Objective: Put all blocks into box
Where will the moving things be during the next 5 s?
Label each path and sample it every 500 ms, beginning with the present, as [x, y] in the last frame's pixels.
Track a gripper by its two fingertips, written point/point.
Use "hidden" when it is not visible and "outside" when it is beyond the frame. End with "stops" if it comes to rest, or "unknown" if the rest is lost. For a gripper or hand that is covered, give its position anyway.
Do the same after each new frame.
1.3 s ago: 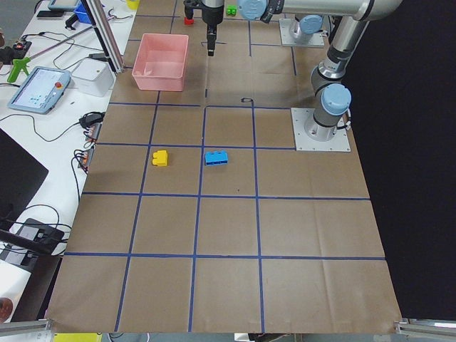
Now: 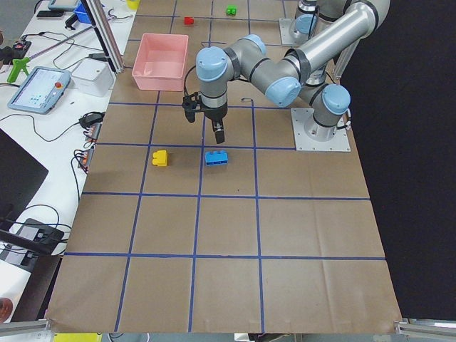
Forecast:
blue block: [216, 158] [216, 158] [216, 158] [216, 158] [216, 158] [216, 158] [217, 156] [218, 153] [212, 142] [191, 112] [171, 83]
robot's left gripper: [219, 142]/[215, 122] [210, 149]/[208, 131] [209, 161]/[208, 144] [208, 167]/[207, 151] [211, 168]/[209, 151] [211, 168]/[210, 153] [213, 163]/[212, 157] [213, 160]/[212, 157] [207, 153]/[207, 150] [192, 137]/[192, 134] [161, 103]/[161, 100]
robot's right gripper: outside outside outside outside [229, 6]/outside [230, 10]/[231, 3] [231, 12]/[232, 5] [233, 13]/[233, 7] [232, 11]/[233, 6] outside outside

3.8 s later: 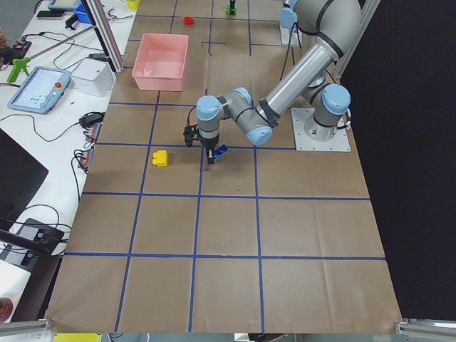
blue block: [219, 152] [198, 122] [178, 93] [157, 63] [160, 60] [162, 58] hidden hidden hidden hidden hidden
robot's left gripper: [210, 157]/[210, 154] [198, 143]/[198, 139] [171, 116]/[171, 113] [150, 74]/[150, 71] [154, 55]/[154, 52] [157, 67]/[157, 65] [155, 66]/[156, 60] [152, 64]/[152, 51] [141, 69]/[142, 54] [138, 92]/[141, 76] [141, 125]/[147, 106]
robot's right gripper: [233, 13]/[233, 7] outside outside outside outside outside outside [183, 6]/[181, 3] [169, 18]/[167, 15] [160, 27]/[157, 24] [160, 24]/[155, 18]

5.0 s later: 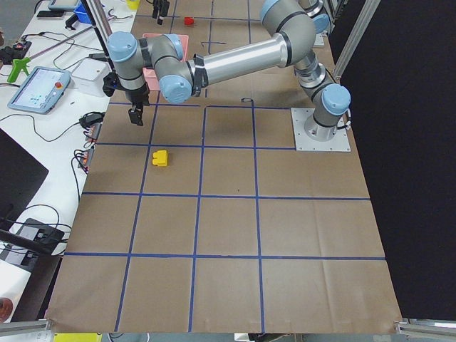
yellow block: [160, 158] [160, 158] [160, 158] [160, 158] [160, 158] [160, 158] [160, 158] [160, 158] [159, 159] [157, 160] [150, 146]
red block: [189, 21] [189, 21] [189, 21] [189, 21] [189, 21] [189, 21] [189, 21] [189, 21] [196, 12] [204, 4] [187, 11]
robot's left gripper: [141, 125]/[147, 106] [145, 136]/[161, 121] [145, 140]/[167, 134] [146, 147]/[167, 145] [152, 154]/[172, 152] [153, 157]/[173, 155] [153, 159]/[173, 158] [153, 159]/[173, 158] [156, 160]/[170, 159] [152, 160]/[165, 160] [139, 152]/[153, 152]
robot's right gripper: [160, 24]/[155, 18] outside outside [190, 4]/outside [187, 16]/[190, 7] [185, 21]/[188, 12] [187, 23]/[189, 16] [190, 23]/[190, 20] [192, 19]/[193, 16] [204, 8]/[205, 5] [200, 9]/[200, 7]

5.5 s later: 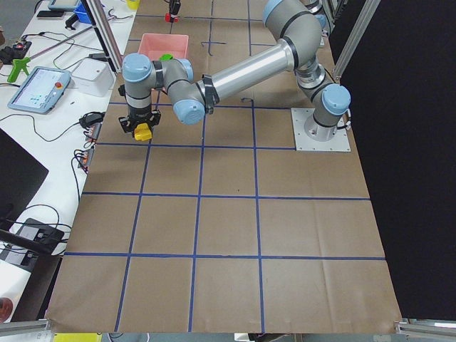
yellow block: [142, 132] [147, 107] [151, 88] [155, 78] [159, 68] [163, 65] [166, 71] stops
red block: [170, 18] [162, 40] [156, 54] [155, 54] stops
robot's left gripper: [135, 137]/[149, 133] [139, 115]/[149, 106] [150, 88]/[154, 78] [163, 65]/[161, 55] [164, 62]/[161, 53] [164, 69]/[162, 60] [162, 64]/[160, 51] [176, 58]/[176, 44] [205, 62]/[206, 47] [212, 60]/[213, 46] [212, 58]/[213, 43]
robot's right gripper: [172, 21]/[171, 19] [160, 28]/[158, 25] [160, 26]/[156, 20] [168, 14]/[165, 7] outside outside outside outside stops

